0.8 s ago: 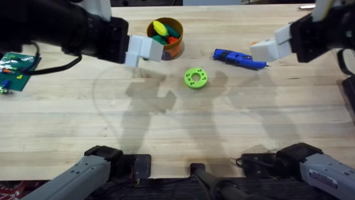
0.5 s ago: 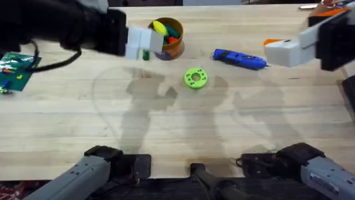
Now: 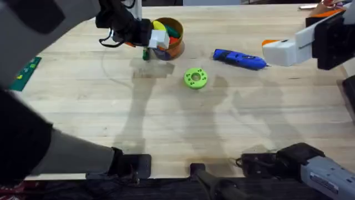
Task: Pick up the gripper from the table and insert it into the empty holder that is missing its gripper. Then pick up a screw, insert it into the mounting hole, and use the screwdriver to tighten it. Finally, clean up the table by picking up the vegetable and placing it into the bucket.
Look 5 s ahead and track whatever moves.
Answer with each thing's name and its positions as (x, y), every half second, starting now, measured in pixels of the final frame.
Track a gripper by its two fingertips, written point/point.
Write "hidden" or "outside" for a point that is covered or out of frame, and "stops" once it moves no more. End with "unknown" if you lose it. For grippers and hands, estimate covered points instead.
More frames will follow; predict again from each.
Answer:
small green toy vegetable: (146, 53) (146, 53) (145, 53) (144, 53) (134, 46) (147, 22) (167, 17) (174, 28) (175, 32) stops
left gripper: (134, 46)/(164, 49) (121, 47)/(148, 50) (123, 49)/(148, 51) (126, 51)/(147, 53) (130, 44)/(138, 45) (144, 16)/(153, 18) (163, 10)/(172, 12) (167, 16)/(179, 20) (161, 16)/(183, 21) (157, 16)/(186, 22) (156, 16)/(186, 22)
right gripper: (262, 43)/(306, 21) (255, 45)/(297, 24) (254, 46)/(295, 25) stops

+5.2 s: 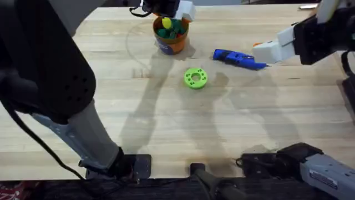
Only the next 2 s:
left gripper: (156, 16)/(186, 22) (154, 19)/(184, 27) (151, 23)/(183, 32) (133, 10)/(169, 25) (115, 13)/(154, 25)
right gripper: (253, 46)/(293, 26) (253, 47)/(292, 27) (252, 48)/(292, 29) (257, 53)/(298, 39) (260, 58)/(298, 48)

